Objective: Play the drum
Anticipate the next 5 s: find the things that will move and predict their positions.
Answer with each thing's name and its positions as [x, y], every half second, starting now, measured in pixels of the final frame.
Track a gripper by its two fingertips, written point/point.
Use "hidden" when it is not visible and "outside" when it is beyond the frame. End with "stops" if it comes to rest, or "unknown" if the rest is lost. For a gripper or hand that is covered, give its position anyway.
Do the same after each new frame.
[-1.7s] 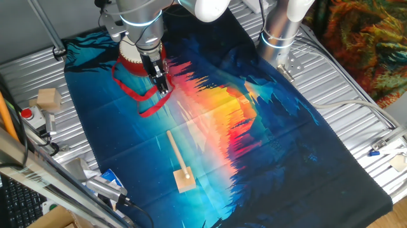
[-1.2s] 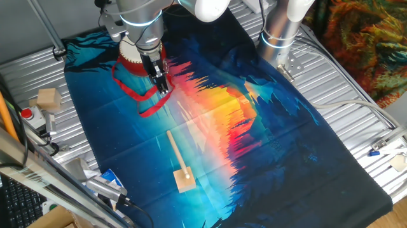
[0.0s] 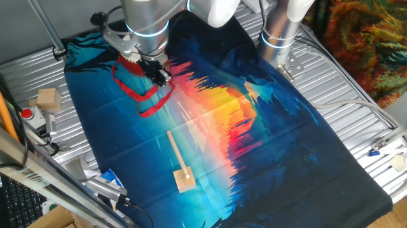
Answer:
gripper: [159, 87]/[153, 82] [156, 84]/[156, 84] [156, 84]/[156, 84] [156, 84]/[156, 84] [157, 84]/[157, 84] [157, 84]/[157, 84] [156, 85]/[156, 85] [159, 94]/[159, 94] [169, 111]/[169, 111] [173, 121]/[171, 120] [178, 124]/[168, 123]

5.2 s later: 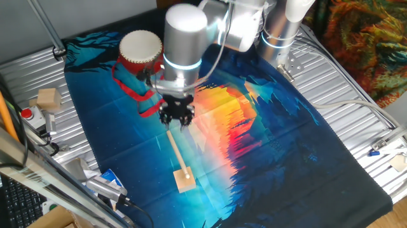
gripper: [180, 129]/[169, 128] [175, 134]/[164, 133] [171, 137]/[164, 136] [172, 139]/[163, 138] [173, 139]/[163, 138] [170, 138]/[159, 137] [164, 132]/[153, 131] [175, 137]/[164, 138] [178, 137]/[161, 139] stops

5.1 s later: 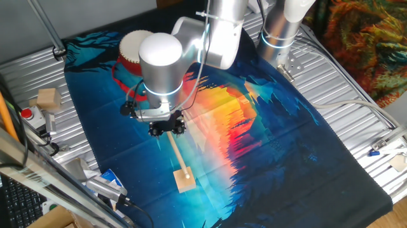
wooden drumstick: [178, 154] [178, 154] [178, 154] [178, 154] [178, 154] [174, 154] [171, 154] [169, 153] [164, 146] [163, 137] [161, 128]
gripper: [176, 136]/[160, 138] [176, 137]/[160, 138] [175, 138]/[159, 140] [178, 141]/[162, 142] [179, 142]/[163, 143] [176, 143]/[166, 143] [173, 143]/[169, 143] [173, 141]/[170, 140] [172, 133]/[169, 132] [174, 128]/[171, 126] [177, 124]/[175, 121]

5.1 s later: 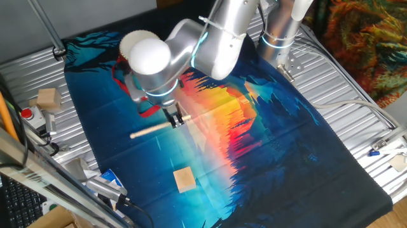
wooden drumstick: [161, 127] [162, 114] stops
gripper: [177, 123]/[176, 120] [178, 112]/[177, 110] [178, 114]/[177, 108] [179, 114]/[176, 106] [181, 114]/[174, 108] [180, 112]/[175, 111] [182, 110]/[173, 112] [182, 108]/[174, 114] [181, 107]/[178, 115] [182, 106]/[183, 114] [182, 106]/[184, 111]

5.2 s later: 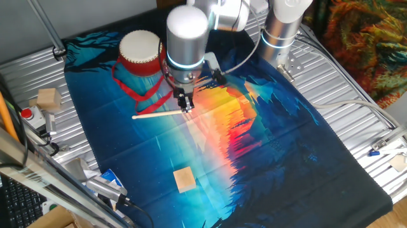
wooden drumstick: [162, 114] [162, 114] [162, 114] [162, 114] [162, 114] [162, 114] [162, 113] [161, 111] [159, 109] [156, 107] [155, 105]
gripper: [182, 107]/[183, 111] [181, 108]/[181, 113] [181, 105]/[181, 112] [179, 107]/[180, 115] [179, 109]/[180, 115] [179, 111]/[179, 115] [179, 113]/[179, 115] [178, 112]/[178, 114] [175, 113]/[175, 115] [175, 109]/[174, 111] [172, 109]/[170, 112]

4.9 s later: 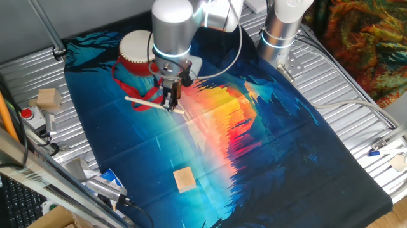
wooden drumstick: [155, 105] [154, 100] [153, 93] [154, 86] [155, 79] [154, 79] [156, 78] [160, 77] stops
gripper: [172, 109]/[171, 112] [170, 107]/[168, 109] [167, 103]/[164, 105] [164, 98]/[161, 99] [164, 90]/[161, 91] stops

